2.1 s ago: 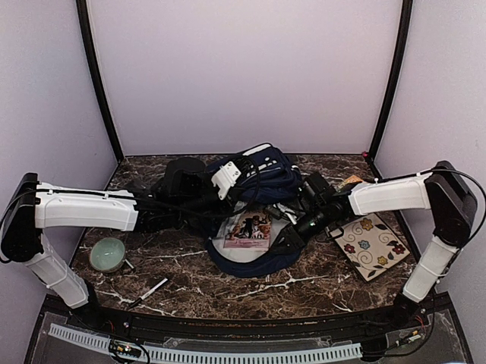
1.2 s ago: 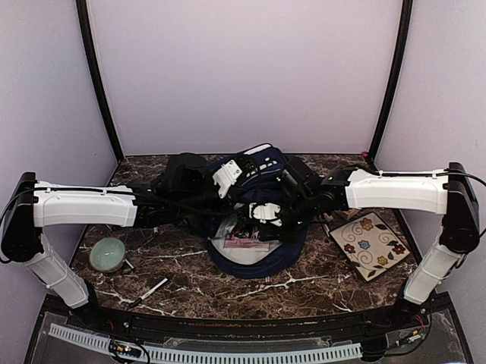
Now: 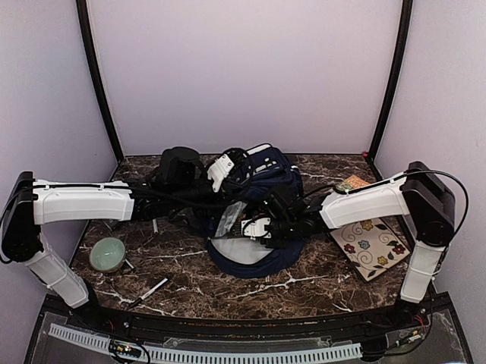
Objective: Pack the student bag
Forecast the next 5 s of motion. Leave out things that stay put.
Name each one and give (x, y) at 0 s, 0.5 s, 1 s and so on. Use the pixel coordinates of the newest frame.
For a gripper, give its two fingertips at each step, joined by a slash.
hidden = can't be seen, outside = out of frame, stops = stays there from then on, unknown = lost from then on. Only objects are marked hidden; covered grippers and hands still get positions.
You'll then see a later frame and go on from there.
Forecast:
navy backpack: (253, 209) (253, 209) (253, 209) (252, 210) (248, 195) (245, 190) stops
orange Treehouse book: (349, 196) (349, 196) (349, 196) (349, 196) (349, 196) (349, 196) (349, 196) (349, 196) (349, 196) (346, 197) (327, 199)
pink pencil-shaped highlighter: hidden hidden hidden hidden (323, 211) (323, 211) (323, 211) (323, 211) (323, 211) (322, 211) (314, 218)
left gripper: (243, 187)/(241, 191) (243, 187)/(241, 191) (243, 187)/(241, 191) (244, 192)/(243, 196) (249, 199)/(246, 203) (254, 200)/(249, 208) (260, 202)/(254, 211) (267, 203)/(261, 213) (273, 205)/(268, 214) (279, 205)/(275, 214) (290, 208)/(286, 217)
right gripper: (243, 224)/(246, 231) (244, 221)/(247, 227) (246, 218)/(248, 224) (262, 217)/(264, 224) (317, 204)/(322, 210) (353, 195)/(358, 199) (362, 190)/(366, 194) (364, 187)/(368, 191) (366, 186)/(371, 190) (363, 186)/(368, 189) (341, 183)/(345, 187)

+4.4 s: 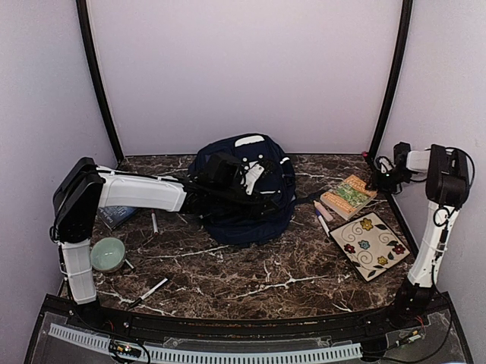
orange Treehouse book: (349, 196) (329, 198) (312, 206) (311, 213) (309, 216) (310, 216) (312, 215) (314, 215) stops
pink pencil-shaped highlighter: (323, 211) (315, 216) (305, 229) (303, 237) (302, 242) stops
white marker with purple cap: (323, 223) (317, 226) (312, 237) (314, 245) (315, 249) stops
left gripper: (278, 205)/(273, 214) (288, 208)/(285, 217) (300, 212)/(298, 218) (304, 214)/(301, 219) (302, 216)/(299, 221) (301, 217)/(298, 222) (303, 217)/(300, 223) (306, 217)/(302, 223) stops
right gripper: (366, 187)/(371, 190) (343, 183)/(348, 187) (319, 187)/(323, 190) (322, 191)/(326, 194) (324, 201)/(328, 203) (325, 208)/(330, 211) (326, 209)/(331, 212) (328, 208)/(332, 211) stops

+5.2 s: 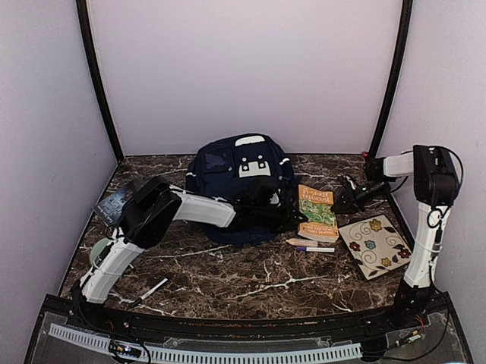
orange Treehouse book: (317, 213) (299, 203) (300, 179) (300, 175) (298, 177) (296, 178) (288, 197) (283, 202) (283, 213) (279, 226) (277, 235)
left gripper: (308, 218)/(305, 224) (289, 206)/(288, 210) (287, 187)/(286, 190) (284, 184)/(283, 187) (282, 186)/(282, 190) (281, 189)/(280, 192) (280, 196)/(280, 199) (278, 198)/(277, 201) (278, 201)/(277, 204) (273, 184)/(271, 188) (263, 196)/(262, 200)
right gripper: (330, 209)/(336, 212) (345, 186)/(352, 189) (342, 161)/(347, 165) (317, 162)/(320, 166) (309, 161)/(312, 165) (309, 157)/(312, 161) (296, 173)/(299, 176) (292, 178)/(296, 181) (295, 186)/(298, 189) (298, 186)/(301, 189) (296, 207)/(300, 210)

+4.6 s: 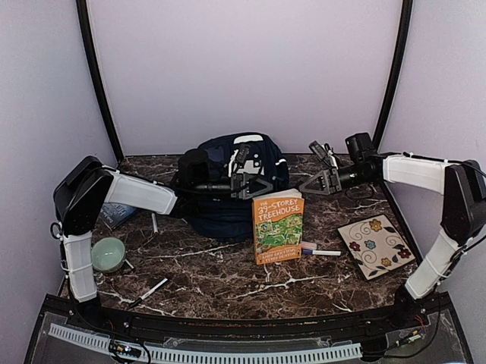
orange Treehouse book: (278, 227) (277, 236) (276, 244) (277, 244) (279, 244) (281, 228) (284, 212) (284, 197) (278, 191) (285, 192) (297, 195)
left gripper: (273, 186)/(271, 190) (261, 197)/(260, 202) (252, 212)/(251, 218) (255, 239)/(255, 245) (263, 234)/(261, 239) (264, 217)/(263, 221) (265, 200)/(264, 204) (265, 185)/(264, 188) (258, 178)/(258, 182) (244, 187)/(239, 192) (222, 203)/(212, 210)
right gripper: (298, 187)/(301, 190) (296, 211)/(299, 214) (292, 230)/(297, 234) (288, 231)/(292, 234) (286, 233)/(291, 236) (291, 217)/(295, 220) (295, 201)/(298, 205) (297, 189)/(300, 193) (290, 193)/(294, 196) (296, 193)/(300, 196) (307, 197)/(310, 200)

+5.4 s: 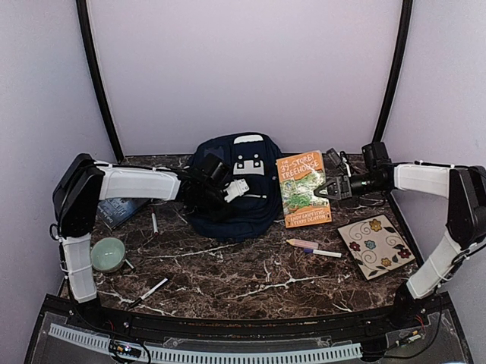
navy backpack: (235, 187) (235, 187) (238, 185) (239, 184) (240, 184) (240, 181) (240, 181) (241, 184) (243, 187) (245, 188) (247, 188)
orange Treehouse book: (304, 189) (310, 185) (313, 184) (307, 202) (301, 221) (292, 226) (285, 228) (282, 224) (279, 220) (275, 223) (271, 225)
left gripper: (237, 212)/(226, 218) (240, 216)/(229, 221) (244, 211)/(237, 215) (247, 191)/(242, 195) (250, 171)/(247, 174) (249, 163)/(246, 167) (247, 169)/(244, 174) (244, 200)/(240, 206) (242, 225)/(238, 232) (247, 204)/(243, 210) (252, 184)/(249, 188)
right gripper: (314, 192)/(317, 195) (320, 189)/(323, 192) (320, 187)/(323, 190) (315, 202)/(318, 205) (309, 219)/(313, 222) (300, 223)/(304, 226) (293, 223)/(297, 226) (290, 217)/(294, 221) (287, 213)/(290, 217) (283, 216)/(287, 220) (280, 220)/(284, 223)

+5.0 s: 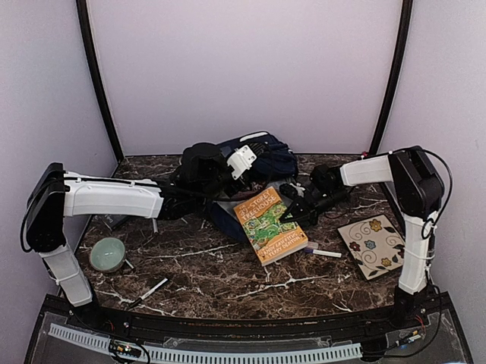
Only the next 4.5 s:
navy backpack: (248, 188) (250, 190) (253, 193) (257, 196) (261, 199) (264, 205) (260, 209) (256, 212) stops
orange Treehouse book: (270, 225) (258, 212) (247, 197) (253, 201) (259, 205) (260, 211) (252, 215) (245, 218) stops
left gripper: (252, 182)/(249, 186) (246, 181)/(243, 185) (243, 183)/(240, 187) (240, 187)/(237, 191) (237, 191)/(234, 195) (237, 191)/(234, 195) (237, 187)/(234, 191) (238, 183)/(235, 187) (238, 179)/(235, 183) (238, 177)/(235, 180)
right gripper: (279, 220)/(283, 223) (267, 208)/(271, 211) (263, 195)/(266, 199) (266, 201)/(269, 205) (269, 208)/(272, 211) (274, 224)/(279, 228) (271, 242)/(276, 246) (270, 258)/(278, 263) (277, 233)/(279, 245) (271, 221)/(272, 243)

